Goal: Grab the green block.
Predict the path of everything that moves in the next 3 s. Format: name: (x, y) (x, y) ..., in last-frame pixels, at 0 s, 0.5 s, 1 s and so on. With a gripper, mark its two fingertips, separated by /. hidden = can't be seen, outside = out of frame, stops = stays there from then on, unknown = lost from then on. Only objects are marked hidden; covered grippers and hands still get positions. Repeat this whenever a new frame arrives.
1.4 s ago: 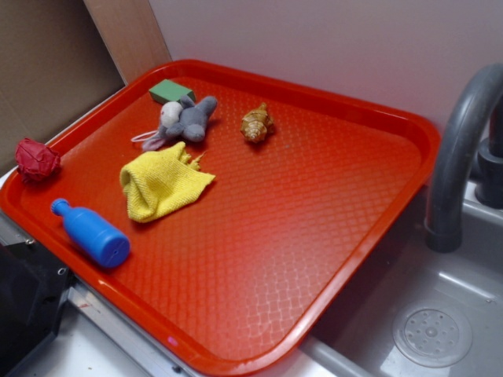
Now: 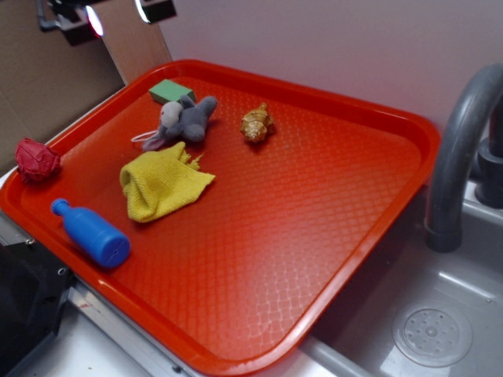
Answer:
green block: (172, 93) (172, 93) (173, 93) (173, 89) (162, 79) (161, 28) (145, 3)
robot's right gripper: (95, 33)/(155, 15) (132, 69)/(181, 54) (154, 96)/(199, 83) (168, 109)/(202, 96) (155, 78)/(193, 81) (164, 26)/(200, 40) outside

